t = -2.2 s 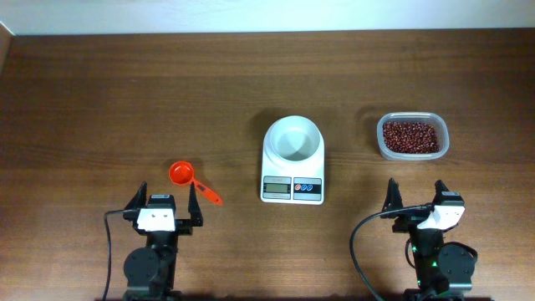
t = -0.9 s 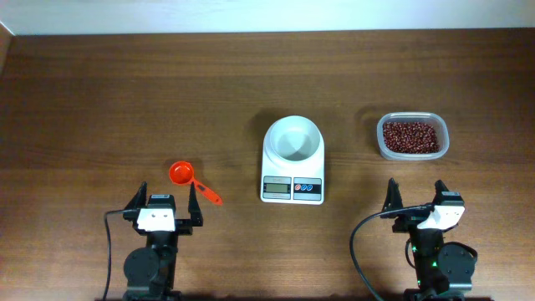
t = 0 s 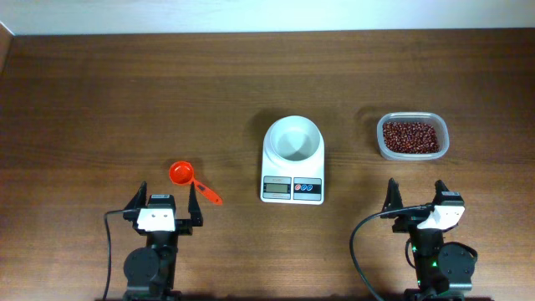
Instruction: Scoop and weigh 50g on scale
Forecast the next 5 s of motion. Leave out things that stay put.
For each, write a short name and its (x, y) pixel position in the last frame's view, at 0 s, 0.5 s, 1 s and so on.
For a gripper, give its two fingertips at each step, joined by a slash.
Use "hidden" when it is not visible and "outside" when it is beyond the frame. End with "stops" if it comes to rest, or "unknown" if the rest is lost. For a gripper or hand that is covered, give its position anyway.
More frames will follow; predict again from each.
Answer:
robot's left gripper: (146, 183)/(192, 183) (146, 183)/(192, 183) (147, 183)/(192, 183) (149, 183)/(196, 187) (140, 169)/(189, 169) (161, 132)/(206, 134) (163, 174)/(191, 160) (162, 182)/(183, 165) (165, 189)/(178, 177) (167, 181)/(174, 175) (174, 180)/(179, 175)

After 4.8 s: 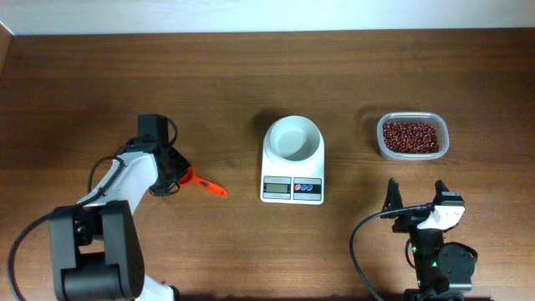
orange measuring scoop: (195, 179) (199, 168) (199, 168) (200, 168) (200, 168) (200, 168) (198, 165) (192, 156) (185, 145) (194, 152) (206, 163)
robot's left gripper: (171, 181)/(179, 173) (175, 178)/(178, 175) (171, 180)/(183, 170) (180, 180)/(187, 171) (178, 192)/(188, 173) (181, 188)/(185, 175) (182, 180)/(184, 176) (183, 174)/(183, 174) (163, 146)/(163, 146) (164, 153)/(164, 153) (170, 179)/(170, 179)
robot's right gripper: (392, 180)/(436, 182) (392, 180)/(436, 182) (392, 180)/(436, 182) (392, 180)/(436, 182) (392, 180)/(436, 182) (392, 180)/(436, 182) (392, 180)/(436, 182) (392, 180)/(436, 182) (392, 180)/(435, 182) (352, 204)/(364, 198) (344, 215)/(351, 208)

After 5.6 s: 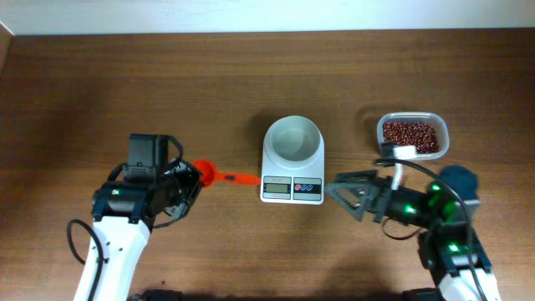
orange measuring scoop: (221, 176) (237, 185) (253, 195) (263, 196) (272, 195) stops
robot's left gripper: (202, 185)/(202, 185) (218, 195)/(218, 195) (231, 203)/(231, 203) (239, 205)/(239, 205) (249, 201)/(249, 201) stops
robot's right gripper: (324, 189)/(332, 179) (278, 205)/(289, 197) (267, 206)/(275, 199) (269, 202)/(276, 198) (270, 201)/(276, 197) stops

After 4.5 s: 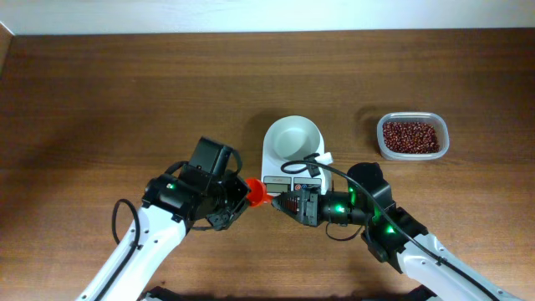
orange measuring scoop: (273, 197) (273, 197) (278, 197) (300, 197) (326, 194) (364, 184) (384, 171) (394, 167) stops
robot's left gripper: (248, 204)/(248, 204) (249, 202)/(249, 202) (249, 203)/(249, 203) (231, 219)/(258, 185) (228, 213)/(252, 186) (243, 193)/(243, 193) (284, 187)/(284, 187) (290, 194)/(290, 194) (299, 187)/(299, 187) stops
robot's right gripper: (273, 202)/(276, 201) (273, 202)/(276, 201) (275, 201)/(275, 201) (278, 201)/(279, 201) (336, 201)/(336, 201) (369, 194)/(369, 194) (388, 181)/(388, 181) (397, 178)/(397, 178) stops

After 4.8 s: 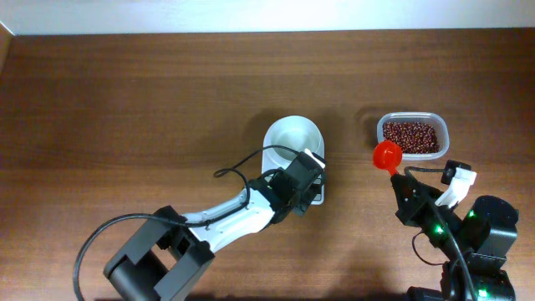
orange measuring scoop: (393, 167) (393, 167) (393, 167) (394, 160) (394, 150) (393, 145) stops
robot's left gripper: (300, 186)/(300, 186) (299, 185)/(299, 185) (297, 186)/(297, 186) (299, 185)/(299, 185) (295, 197)/(295, 197) (301, 194)/(301, 194) (297, 183)/(297, 183) (299, 182)/(299, 182) (300, 185)/(300, 185) (297, 190)/(297, 190) (278, 189)/(285, 196)
robot's right gripper: (395, 177)/(395, 177) (395, 177)/(395, 177) (395, 177)/(395, 177) (395, 175)/(395, 175) (395, 157)/(395, 157) stops

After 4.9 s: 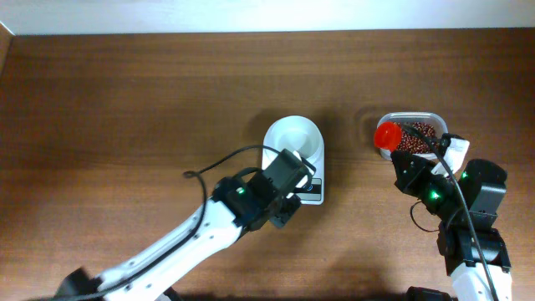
orange measuring scoop: (393, 145) (391, 143) (391, 141) (388, 148) (394, 155) (402, 159) (406, 161) (406, 162) (405, 165) stops
robot's left gripper: (281, 194)/(284, 197) (255, 182)/(286, 212) (234, 187)/(257, 222) (233, 179)/(255, 216) (218, 173)/(243, 210) (219, 173)/(243, 210) (225, 170)/(249, 208) (227, 171)/(250, 209) (219, 166)/(243, 204) stops
robot's right gripper: (395, 153)/(395, 154) (393, 153)/(393, 153) (394, 149)/(394, 149) (390, 154)/(390, 154) (397, 164)/(398, 164) (407, 170)/(407, 170) stops

